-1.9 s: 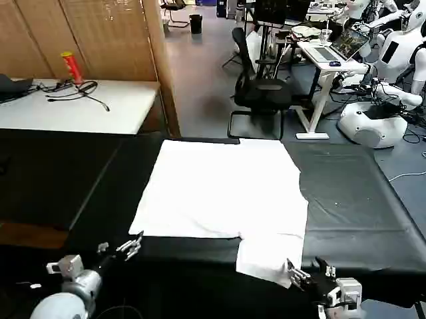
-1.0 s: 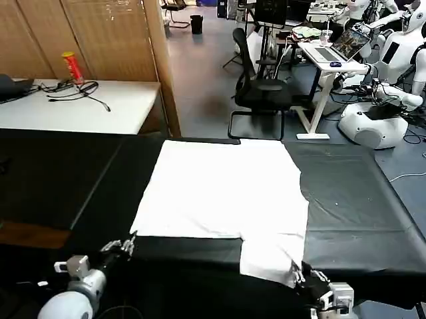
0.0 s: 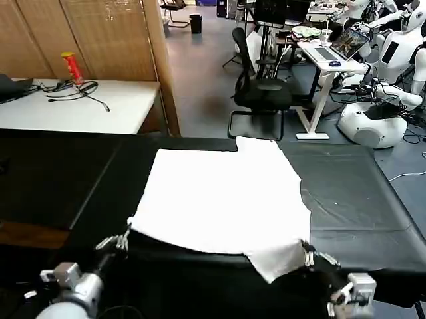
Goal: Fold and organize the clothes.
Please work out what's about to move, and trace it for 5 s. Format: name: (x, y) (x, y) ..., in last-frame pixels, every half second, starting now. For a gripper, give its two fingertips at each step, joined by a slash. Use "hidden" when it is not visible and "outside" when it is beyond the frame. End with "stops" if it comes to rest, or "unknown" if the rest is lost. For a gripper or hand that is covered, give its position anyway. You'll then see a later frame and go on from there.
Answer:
white T-shirt: (228, 206) (227, 188) (225, 184) (224, 182) (224, 183) (224, 183) (224, 191) (221, 204) (217, 210) stops
robot's left gripper: (132, 227)/(132, 227) (141, 201)/(141, 201) (142, 190)/(142, 190) (132, 187)/(153, 186) (132, 204)/(152, 203) (143, 210)/(144, 210) (141, 217)/(141, 217) (133, 230)/(133, 230) (110, 244)/(135, 246) (101, 246)/(127, 250) (115, 189)/(137, 188)
robot's right gripper: (305, 222)/(305, 222) (298, 190)/(298, 190) (294, 184)/(294, 184) (282, 192)/(303, 191) (290, 209)/(311, 206) (296, 219)/(298, 219) (303, 232)/(304, 232) (302, 251)/(303, 250) (288, 258)/(313, 252) (284, 234)/(310, 228) (281, 170)/(303, 167)

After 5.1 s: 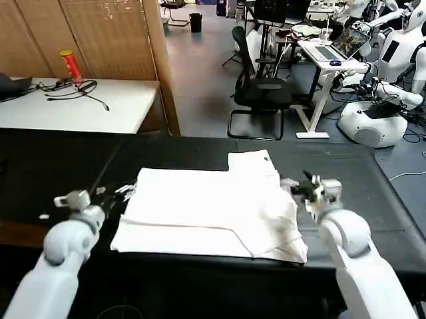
white T-shirt: (216, 211) (216, 211) (216, 211) (216, 211) (214, 210) (211, 208) (210, 216) (210, 223) stops
robot's left gripper: (118, 184)/(139, 182) (132, 170)/(151, 169) (136, 168)/(151, 167) (142, 169)/(148, 169) (146, 166)/(147, 166) (136, 166)/(137, 166) (128, 184)/(129, 184) (127, 209)/(128, 209) (125, 216)/(127, 217) (114, 213)/(136, 220) (114, 192)/(136, 193)
robot's right gripper: (280, 164)/(301, 162) (269, 155)/(287, 154) (260, 159)/(278, 158) (268, 162)/(270, 162) (270, 159)/(270, 159) (284, 157)/(284, 157) (291, 183)/(291, 183) (287, 206)/(287, 206) (285, 211)/(285, 211) (278, 217)/(299, 209) (278, 193)/(299, 191)

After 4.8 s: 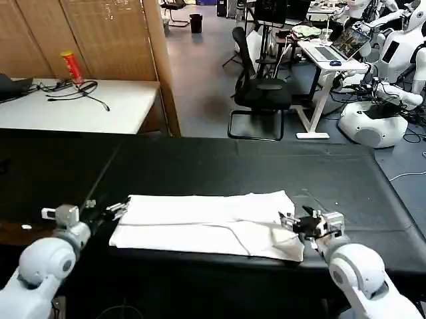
white T-shirt: (209, 224) (209, 224) (208, 223) (207, 222) (207, 220) (208, 219) (208, 219) (208, 219) (209, 219) (210, 219) (193, 217)
robot's left gripper: (110, 198)/(132, 201) (121, 194)/(141, 193) (132, 196)/(142, 195) (134, 198)/(134, 198) (128, 190)/(147, 190) (112, 187)/(133, 188) (120, 199)/(138, 194) (113, 193)/(132, 187) (123, 208)/(136, 206) (136, 212)/(137, 212) (117, 207)/(117, 207)
robot's right gripper: (280, 205)/(302, 201) (274, 189)/(294, 189) (272, 191)/(287, 191) (280, 191)/(281, 191) (272, 189)/(292, 189) (284, 187)/(306, 187) (290, 189)/(313, 190) (289, 191)/(312, 193) (290, 192)/(313, 193) (289, 192)/(312, 193) (292, 188)/(316, 188)

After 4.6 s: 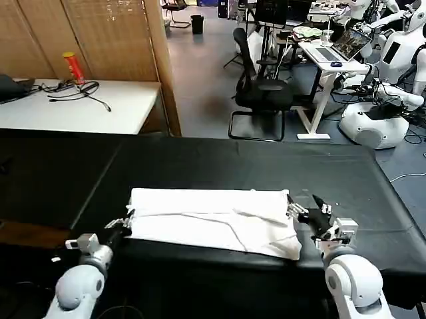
white T-shirt: (210, 219) (189, 217) (168, 214) (168, 214) (174, 215) stops
robot's left gripper: (137, 213)/(137, 213) (104, 202)/(104, 202) (72, 190)/(72, 190) (139, 188)/(139, 188) (191, 198)/(191, 198) (192, 202)/(214, 207) (194, 191)/(217, 196) (140, 189)/(164, 193) (123, 196)/(145, 196) (133, 204)/(149, 200) (143, 202)/(143, 202)
robot's right gripper: (289, 191)/(313, 191) (292, 188)/(316, 188) (290, 190)/(315, 191) (298, 197)/(323, 198) (302, 201)/(327, 204) (294, 201)/(318, 203) (258, 201)/(280, 198) (218, 211)/(238, 202) (223, 208)/(243, 200) (234, 194)/(256, 189) (241, 190)/(264, 186)

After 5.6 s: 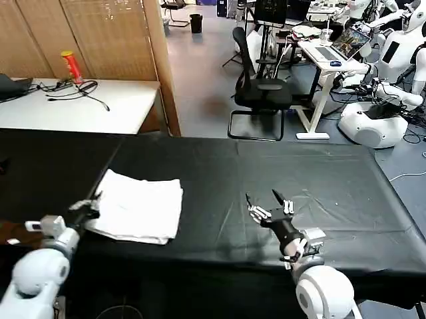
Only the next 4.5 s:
white T-shirt: (136, 208) (131, 206) (126, 205) (154, 215) (154, 215) (156, 214) (209, 219) (225, 219) stops
robot's left gripper: (118, 197)/(118, 197) (63, 162)/(63, 162) (130, 184)/(130, 184) (177, 193)/(199, 201) (165, 185)/(189, 194) (155, 188)/(179, 197) (149, 190)/(174, 198) (148, 195)/(172, 202) (141, 207)/(165, 210) (140, 228)/(165, 231)
robot's right gripper: (248, 190)/(272, 186) (245, 190)/(269, 186) (243, 196)/(267, 192) (226, 210)/(247, 207) (194, 223)/(215, 218) (194, 222)/(195, 221) (230, 224)/(231, 224) (263, 214)/(285, 211) (276, 227)/(300, 224) (290, 232)/(318, 229)

